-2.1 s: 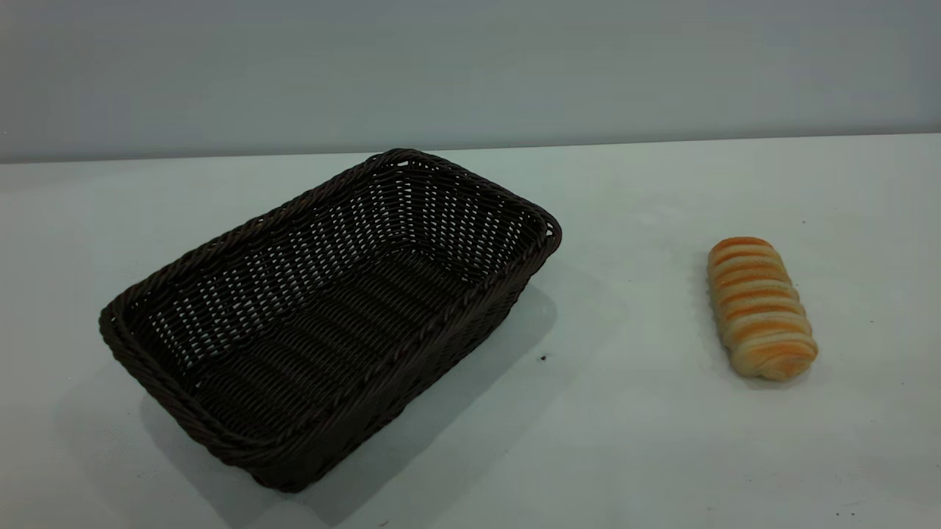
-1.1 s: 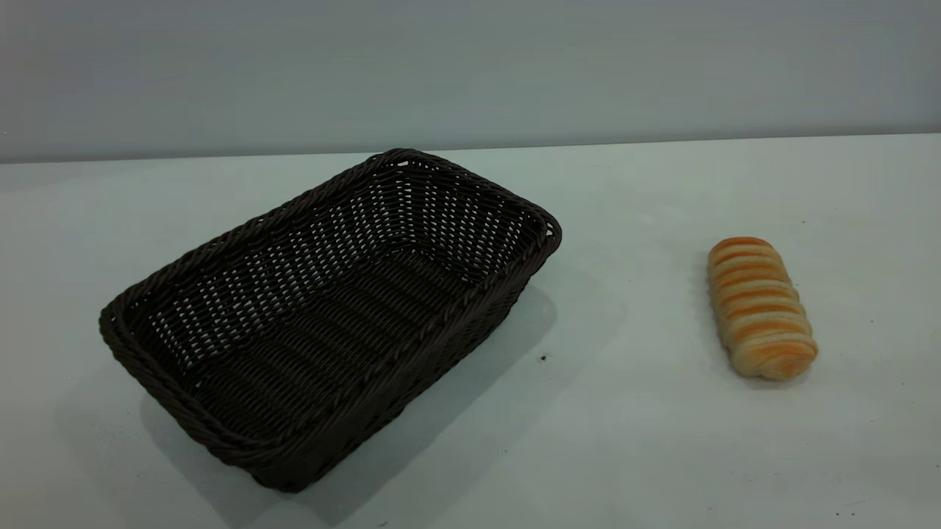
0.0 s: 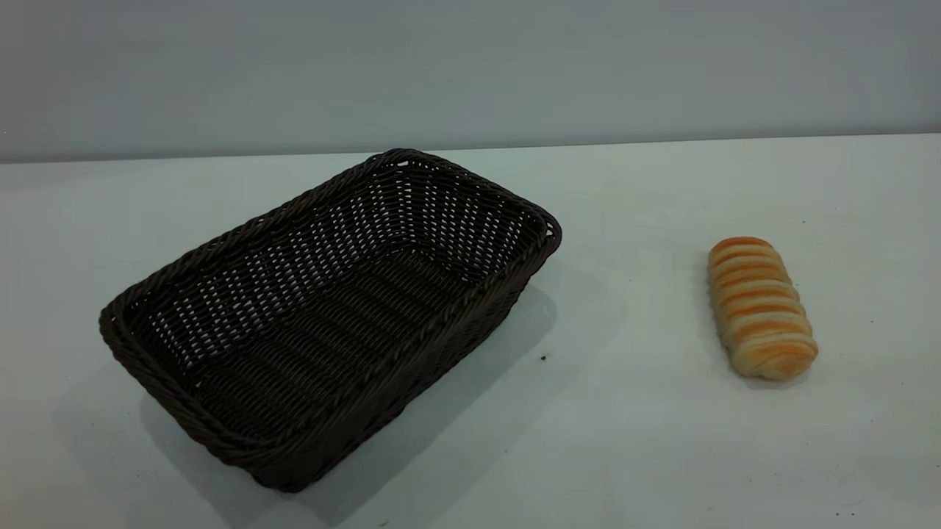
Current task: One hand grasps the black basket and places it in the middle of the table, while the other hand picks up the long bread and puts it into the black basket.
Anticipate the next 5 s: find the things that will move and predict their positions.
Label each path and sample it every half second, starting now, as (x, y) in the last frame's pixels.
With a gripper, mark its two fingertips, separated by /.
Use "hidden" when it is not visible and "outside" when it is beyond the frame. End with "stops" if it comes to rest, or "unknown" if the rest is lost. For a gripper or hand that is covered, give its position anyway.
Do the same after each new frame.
black wicker basket: (332, 317) (332, 317) (332, 317) (332, 317) (332, 317) (332, 317) (332, 317) (332, 318) (338, 322) (377, 330) (394, 294)
robot's left gripper: outside outside outside outside outside/(50, 256) (82, 379)/(149, 331) (101, 377)/(161, 328) (110, 405)/(168, 359) (183, 414)/(203, 397) (194, 392)/(210, 382) (216, 247)/(234, 244)

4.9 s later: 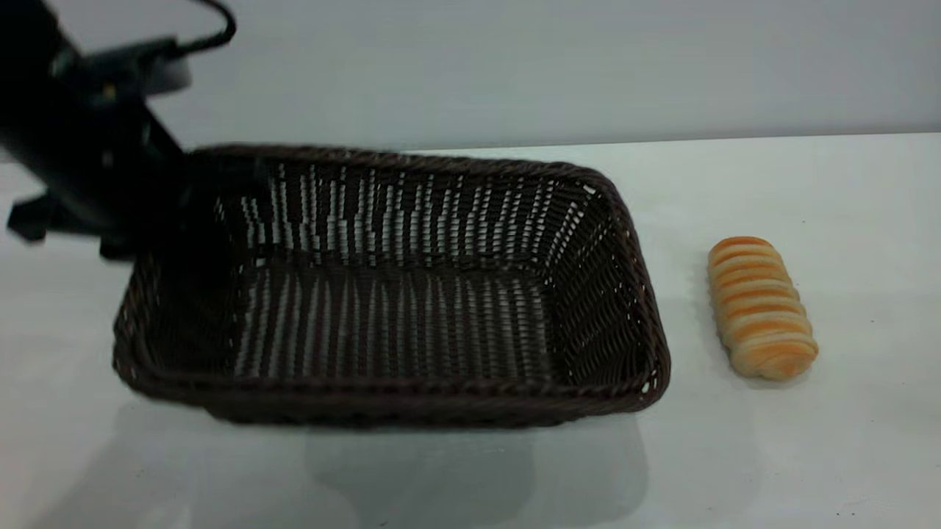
black wicker basket: (393, 289) (404, 315) (428, 345) stops
robot's left gripper: (213, 268)/(230, 265) (237, 278)/(254, 275) (255, 333)/(271, 331) (218, 356)/(288, 344) (176, 269)/(256, 258) outside outside outside outside stops
robot's right gripper: outside outside outside outside outside outside (900, 119)/outside (817, 234)/(858, 231) (796, 277)/(833, 272) (776, 303)/(811, 298) (773, 351)/(808, 347)

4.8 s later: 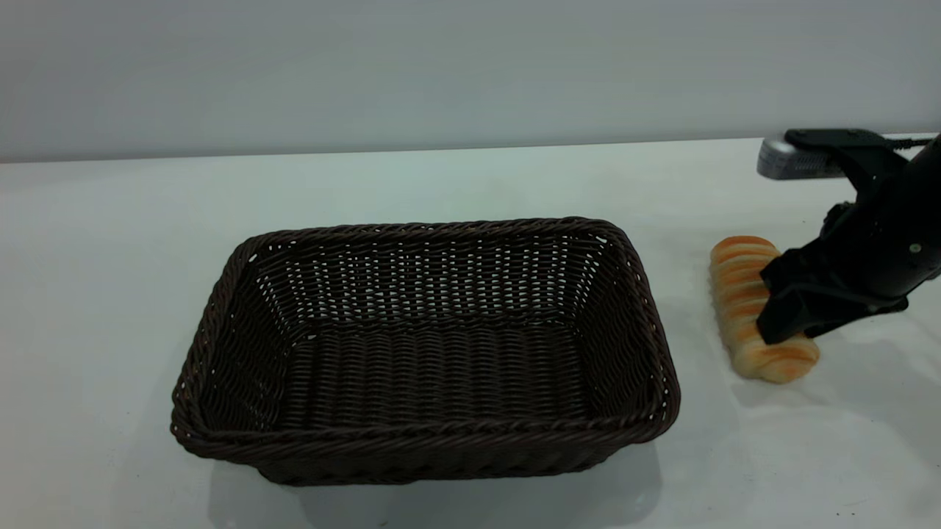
long striped bread: (763, 310) (759, 310) (652, 276) (546, 242) (473, 262) (481, 312) (482, 332) stops
robot's right gripper: (775, 338)/(809, 333) (786, 358)/(797, 357) (782, 202)/(785, 201) (607, 112)/(609, 111) (506, 279)/(509, 278) (499, 321)/(527, 304) (494, 141)/(535, 116) outside outside outside outside

